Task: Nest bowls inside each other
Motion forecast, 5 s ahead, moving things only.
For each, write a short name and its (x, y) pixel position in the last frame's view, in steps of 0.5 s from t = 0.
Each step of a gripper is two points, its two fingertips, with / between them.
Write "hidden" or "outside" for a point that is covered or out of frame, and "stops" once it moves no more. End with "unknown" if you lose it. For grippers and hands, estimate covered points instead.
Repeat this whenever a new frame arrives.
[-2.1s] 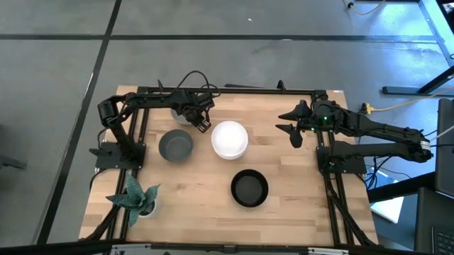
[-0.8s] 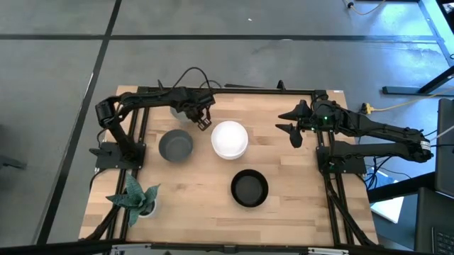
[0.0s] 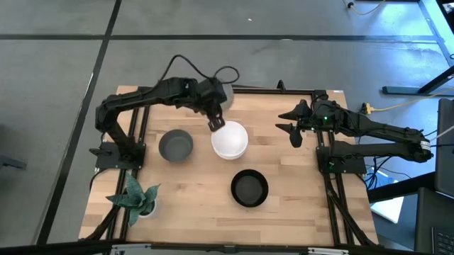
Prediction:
light gray bowl: (216, 96) (231, 124) (230, 134) (229, 138) stops
robot's left gripper: (220, 111)/(220, 111) (230, 141)/(230, 141) (231, 150)/(231, 150) (231, 151)/(232, 153) (234, 139)/(235, 146) (206, 126)/(209, 133) (185, 141)/(189, 147) (187, 152)/(192, 156) (187, 155)/(192, 159) (186, 155)/(191, 159) (188, 156)/(188, 157)

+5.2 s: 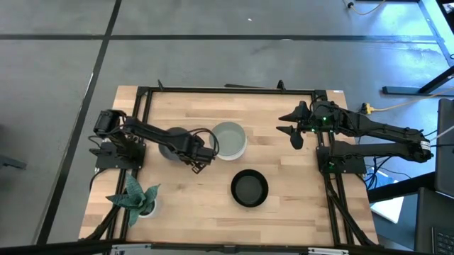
dark gray bowl: (175, 144) (180, 130) (198, 128) (216, 126) (224, 130) (225, 137) stops
robot's left gripper: (188, 156)/(188, 156) (192, 142)/(192, 142) (215, 132)/(215, 132) (225, 139)/(225, 139) (230, 146)/(230, 146) (231, 150)/(232, 151) (240, 144)/(241, 150) (226, 123)/(229, 130) (209, 136)/(211, 143) (200, 145)/(201, 152) (200, 146)/(201, 153)
robot's right gripper: (276, 128)/(279, 120) (276, 127)/(278, 119) (276, 127)/(278, 118) (275, 125)/(278, 117) (275, 125)/(278, 117) (276, 126)/(278, 118) (276, 126)/(278, 117) (276, 145)/(275, 136) (267, 161)/(268, 152) (259, 175)/(261, 167) (261, 179)/(265, 172)

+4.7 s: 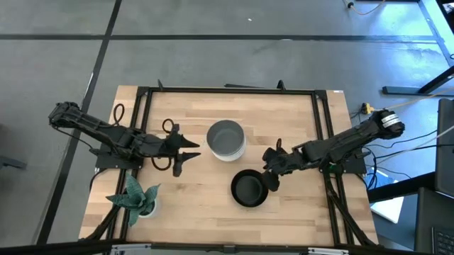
black bowl: (250, 188) (250, 188) (250, 186) (250, 183) (247, 173) (237, 138) (230, 133) (230, 137) stops
robot's left gripper: (200, 146)/(201, 153) (200, 147)/(201, 154) (200, 147)/(201, 154) (200, 147)/(201, 154) (200, 147)/(201, 154) (200, 147)/(201, 154) (200, 147)/(201, 154) (200, 147)/(201, 154) (200, 147)/(201, 154) (200, 147)/(201, 154) (191, 135)/(191, 142)
robot's right gripper: (260, 177)/(263, 169) (260, 181)/(265, 174) (262, 182)/(265, 177) (263, 179)/(263, 179) (255, 158)/(255, 157) (248, 120)/(248, 120) (237, 119)/(237, 119) (239, 123)/(240, 123) (237, 126)/(238, 124) (227, 112)/(229, 106) (252, 106)/(255, 98)

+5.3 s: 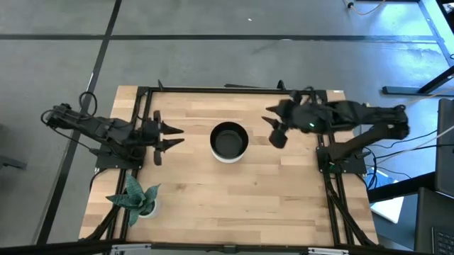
robot's left gripper: (184, 131)/(185, 139) (181, 123)/(183, 130) (178, 117)/(181, 123) stops
robot's right gripper: (262, 117)/(266, 109) (275, 127)/(278, 120) (282, 127)/(284, 120) (282, 126)/(285, 120) (284, 122)/(288, 116) stops

